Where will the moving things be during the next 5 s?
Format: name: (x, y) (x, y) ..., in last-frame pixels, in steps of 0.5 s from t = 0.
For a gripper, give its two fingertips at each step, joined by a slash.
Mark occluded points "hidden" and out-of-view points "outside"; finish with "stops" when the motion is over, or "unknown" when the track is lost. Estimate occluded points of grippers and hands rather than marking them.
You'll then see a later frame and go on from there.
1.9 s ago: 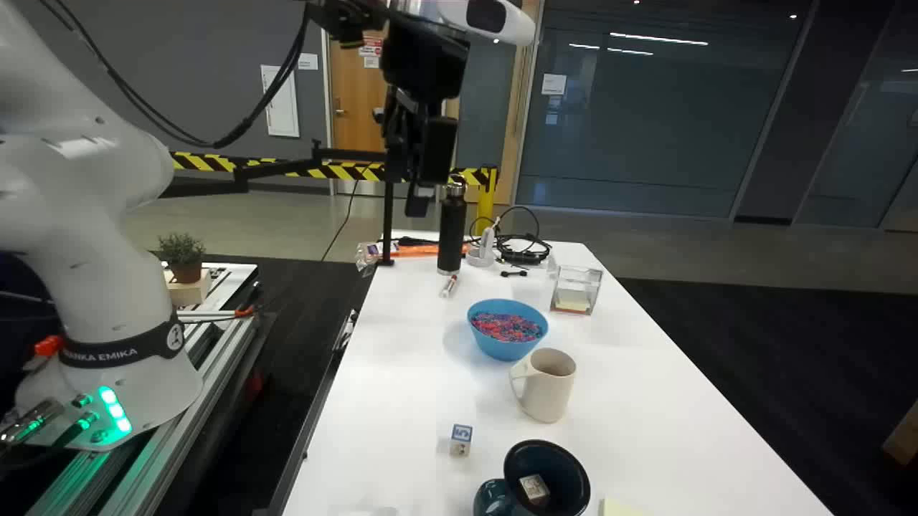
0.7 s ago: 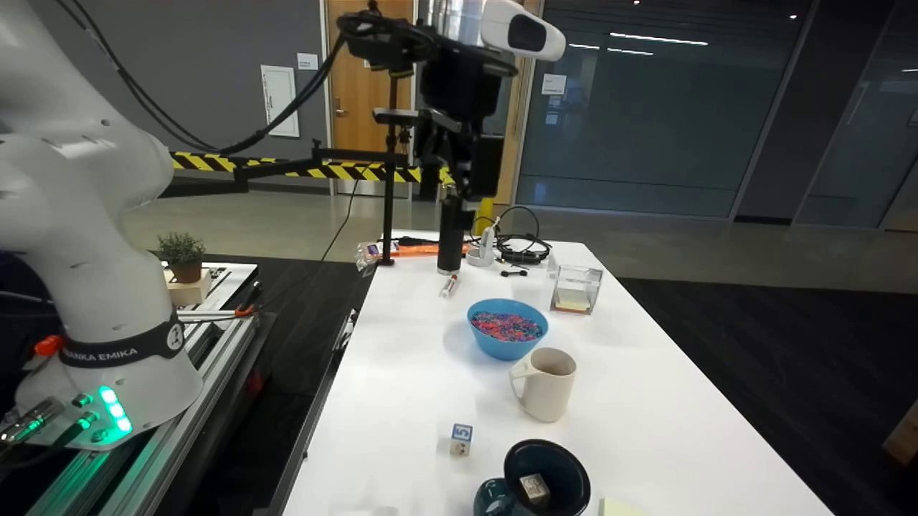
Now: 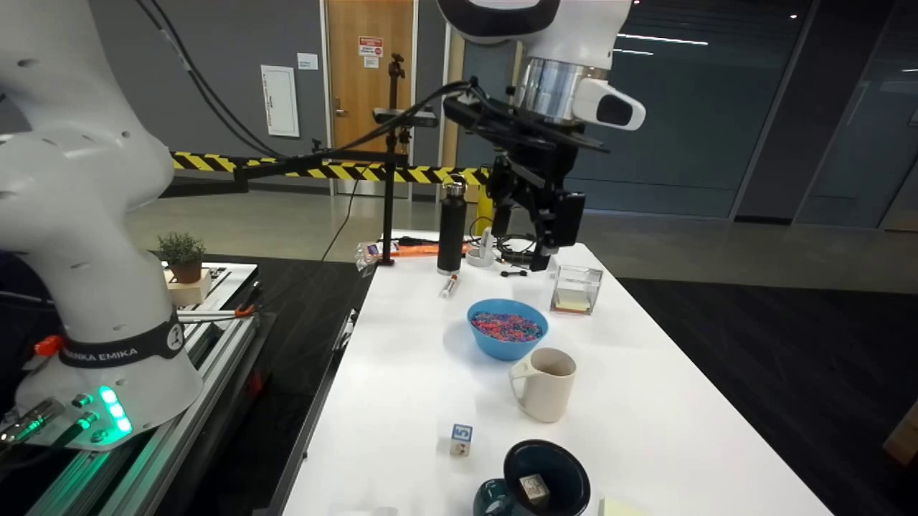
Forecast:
gripper: (536, 269)/(501, 237) (552, 282)/(513, 251) (568, 327)/(530, 297) (572, 352)/(537, 320) (580, 352)/(544, 320) (594, 357)/(556, 327) (611, 373)/(571, 341) (617, 389)/(577, 355) (616, 393)/(574, 359) (608, 400)/(567, 366) (603, 406)/(562, 371)

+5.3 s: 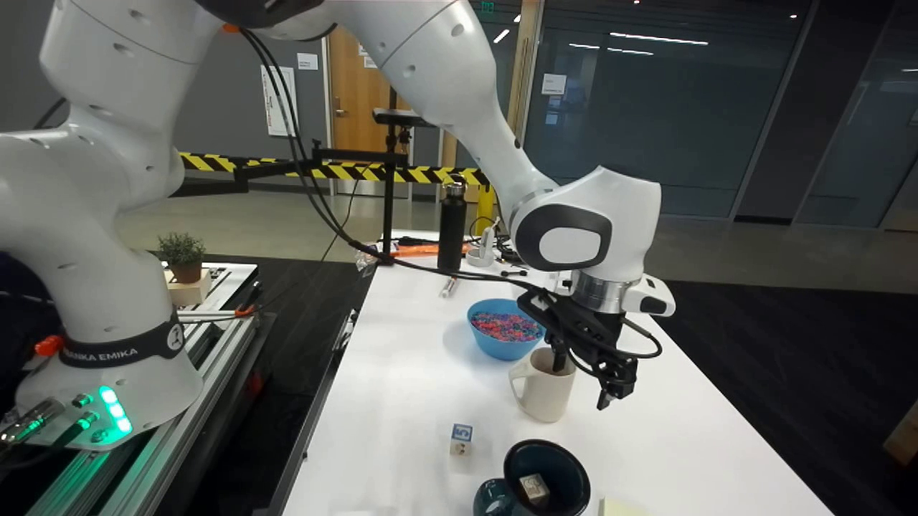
cream mug: (545, 384) (546, 385) (554, 391) (555, 393) (567, 377) (575, 350) (575, 338) (574, 329) (573, 322) (574, 322) (588, 322)
gripper: (601, 408)/(560, 373) (593, 407)/(565, 382) (581, 401)/(575, 395) (580, 399)/(577, 397) (592, 381)/(589, 380) (601, 344)/(599, 343) (597, 330)/(595, 330) (610, 314)/(607, 314) (590, 307)/(587, 307) (591, 309)/(588, 309) (607, 304)/(604, 305)

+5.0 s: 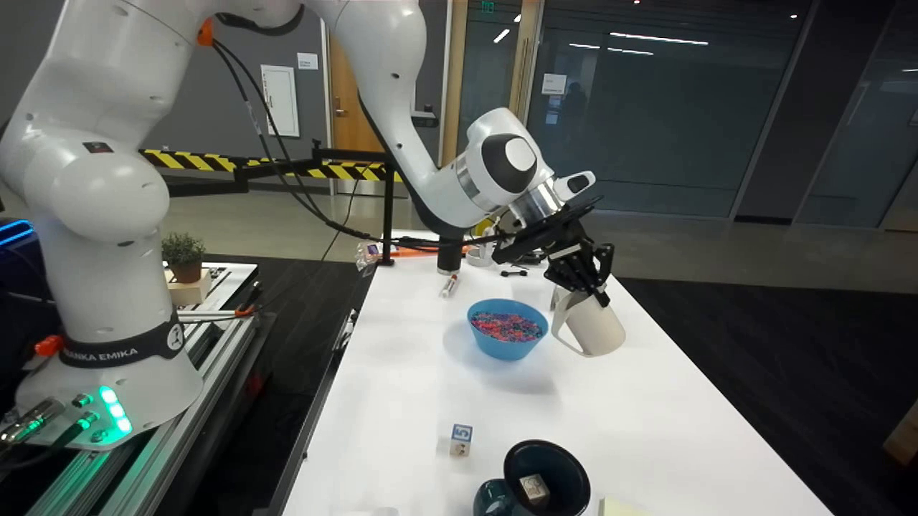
cream mug: (588, 322) (582, 320) (576, 317) (571, 315) (568, 313) (564, 312) (564, 310) (567, 308) (566, 310) (560, 309) (553, 302)
gripper: (607, 304)/(604, 305) (601, 294)/(598, 295) (591, 293)/(589, 294) (578, 296)/(576, 297) (570, 294)/(568, 295) (566, 291)/(564, 293) (568, 287)/(566, 288) (569, 287)/(567, 288) (569, 287)/(568, 289) (560, 292)/(558, 293) (554, 283)/(553, 284)

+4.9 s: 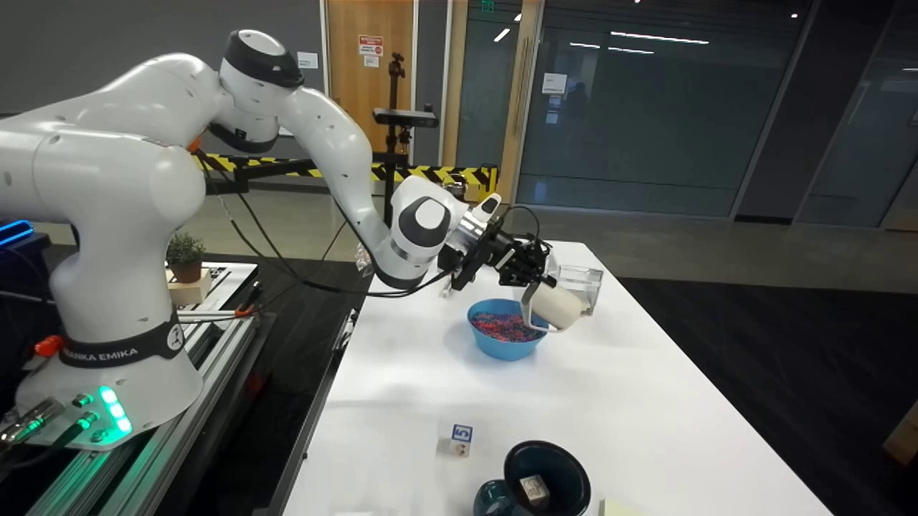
cream mug: (552, 304) (559, 293) (562, 288) (564, 283) (567, 278) (568, 278) (570, 278) (571, 273) (570, 261) (564, 263) (564, 267)
gripper: (554, 285)/(553, 286) (558, 272)/(557, 273) (559, 268)/(557, 269) (558, 262)/(557, 264) (561, 257)/(560, 259) (563, 261)/(562, 263) (566, 256)/(565, 258) (566, 256)/(565, 258) (560, 240)/(559, 242) (552, 244)/(551, 246) (551, 249)/(551, 251)

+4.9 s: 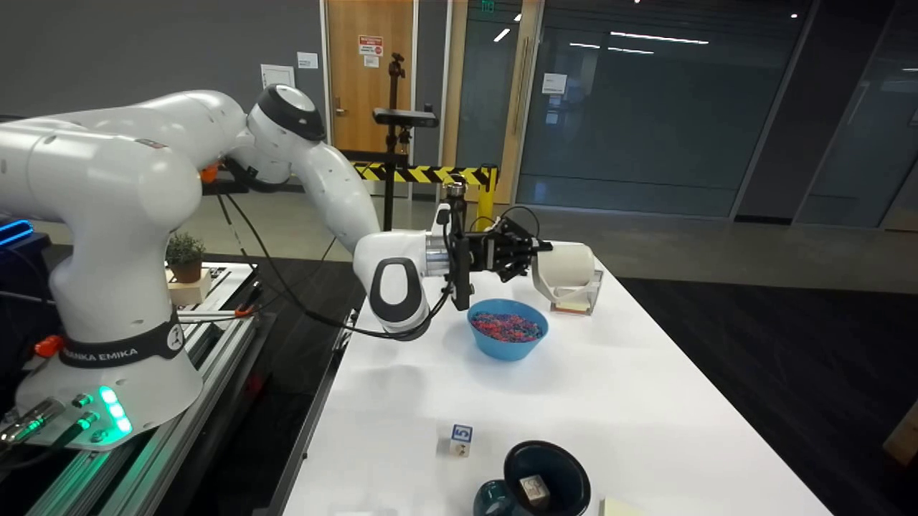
cream mug: (564, 267) (564, 269) (566, 265) (569, 252) (572, 241) (574, 244) (572, 254) (572, 255) (567, 261) (562, 267) (561, 255)
gripper: (551, 248)/(551, 250) (551, 251)/(551, 254) (552, 243)/(552, 245) (554, 229)/(554, 231) (555, 222)/(556, 225) (558, 224)/(559, 227) (556, 234)/(556, 236) (555, 235)/(555, 237) (552, 240)/(552, 243) (548, 248)/(548, 251) (545, 233)/(545, 235)

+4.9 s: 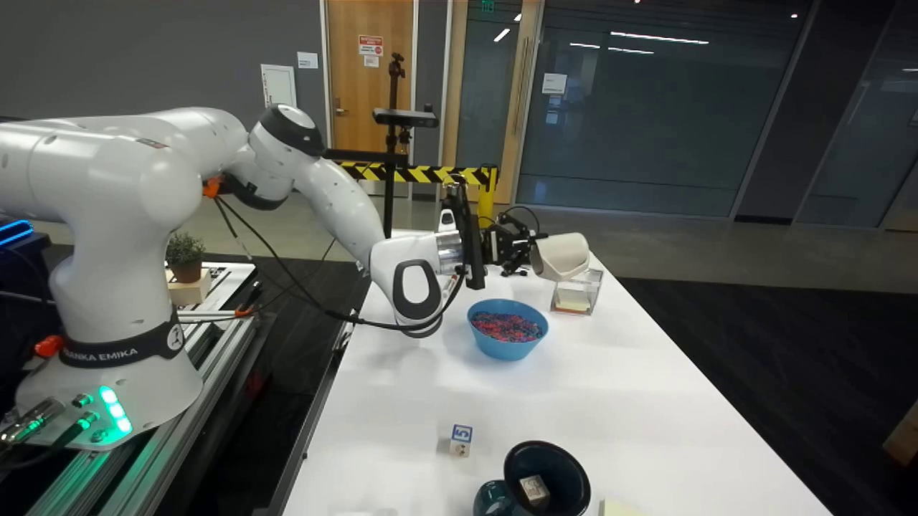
cream mug: (561, 257) (561, 248) (562, 247) (563, 247) (562, 252) (561, 259) (565, 253) (569, 246) (571, 240) stops
gripper: (546, 237)/(546, 239) (545, 230)/(545, 232) (546, 228)/(547, 231) (548, 229)/(548, 231) (547, 235)/(547, 237) (546, 241)/(546, 243) (548, 235)/(549, 237) (551, 227)/(552, 229) (552, 223)/(553, 225) stops

